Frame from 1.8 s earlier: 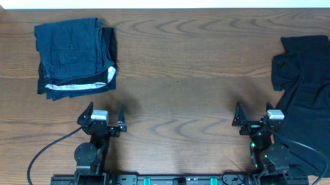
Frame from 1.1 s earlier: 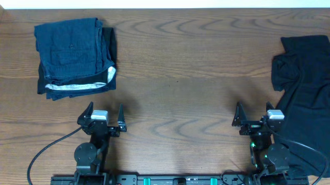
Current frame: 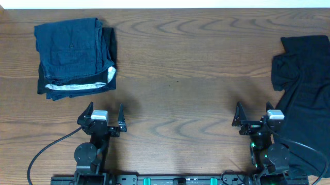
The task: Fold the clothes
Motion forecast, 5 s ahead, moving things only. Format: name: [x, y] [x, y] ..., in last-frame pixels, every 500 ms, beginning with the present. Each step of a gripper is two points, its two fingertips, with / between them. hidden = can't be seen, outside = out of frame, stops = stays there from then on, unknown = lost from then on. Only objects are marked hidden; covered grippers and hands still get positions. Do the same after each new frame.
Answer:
black t-shirt: [307, 102] [307, 102] [307, 102] [307, 102] [307, 102] [307, 102] [305, 102] [301, 101] [279, 99] [260, 98] [256, 99]
robot's right gripper: [239, 102]/[266, 103] [239, 102]/[266, 103] [241, 102]/[268, 103] [257, 75]/[289, 80] [271, 54]/[300, 64] [289, 70]/[289, 70] [281, 75]/[281, 75] [253, 70]/[253, 70] [195, 81]/[195, 81] [173, 110]/[173, 110] [174, 107]/[175, 106]

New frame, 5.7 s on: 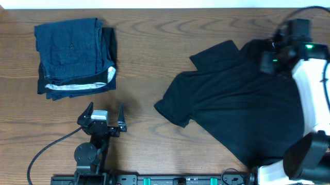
black t-shirt: [251, 101] [251, 101] [251, 101] [252, 101] [267, 91] [267, 91] [266, 91] [266, 91] [262, 89] [254, 85] [253, 85]
robot's right gripper: [267, 68]/[271, 69] [285, 88]/[285, 88] [308, 102]/[308, 102] [316, 94]/[316, 94] [324, 71]/[324, 71] [320, 55]/[320, 55] [238, 42]/[238, 42] [212, 53]/[212, 53] [168, 61]/[168, 61] [138, 80]/[138, 80] [188, 50]/[188, 50]

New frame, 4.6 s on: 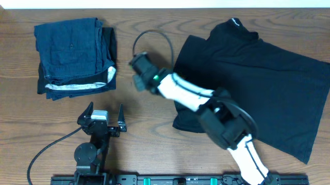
black t-shirt: [253, 85] [252, 85] [248, 84] [209, 86] [195, 89] [196, 89] [196, 89] [207, 88] [218, 87] stops
robot's right gripper: [147, 75]/[147, 75] [192, 54]/[192, 54] [181, 63]/[181, 63] [133, 85]/[133, 85] [152, 78]/[154, 77] [221, 63]/[221, 63] [262, 88]/[262, 88] [281, 91]/[281, 91] [287, 87]/[293, 92] [264, 68]/[269, 71] [207, 52]/[207, 52]

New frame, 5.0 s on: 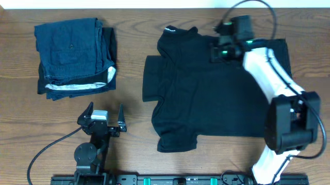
robot's right gripper: [207, 52]/[207, 52] [183, 44]/[183, 44] [185, 43]/[185, 43] [186, 38]/[186, 38] [193, 32]/[193, 32] [194, 24]/[194, 24] [186, 10]/[193, 8] [181, 41]/[192, 36] [180, 35]/[189, 30] [178, 26]/[190, 22] [182, 27]/[200, 23]

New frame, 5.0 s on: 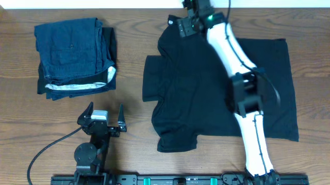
black t-shirt: [218, 86] [218, 86] [218, 86] [218, 86] [217, 87] [215, 88] [215, 88] [215, 88] [215, 88] [213, 88] [210, 88]
robot's right gripper: [182, 27]/[200, 23] [182, 63]/[182, 63] [170, 128]/[170, 128] [169, 144]/[169, 144] [161, 154]/[161, 154] [156, 141]/[157, 141] [155, 100]/[155, 100] [154, 94]/[154, 94] [144, 98]/[144, 98] [154, 86]/[154, 86] [174, 65]/[174, 65]

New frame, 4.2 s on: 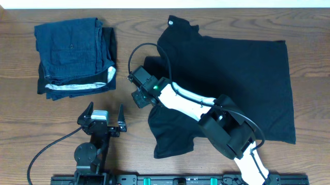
black t-shirt: [214, 88] [212, 88] [209, 88] [205, 88] stops
robot's right gripper: [141, 96]/[141, 96] [173, 68]/[173, 68] [165, 76]/[165, 76] [145, 82]/[149, 81] [178, 69]/[192, 67] [241, 93]/[267, 103] [268, 118]/[280, 131] [270, 124]/[280, 136] [270, 131]/[279, 144] [272, 133]/[276, 139] [274, 134]/[274, 134]

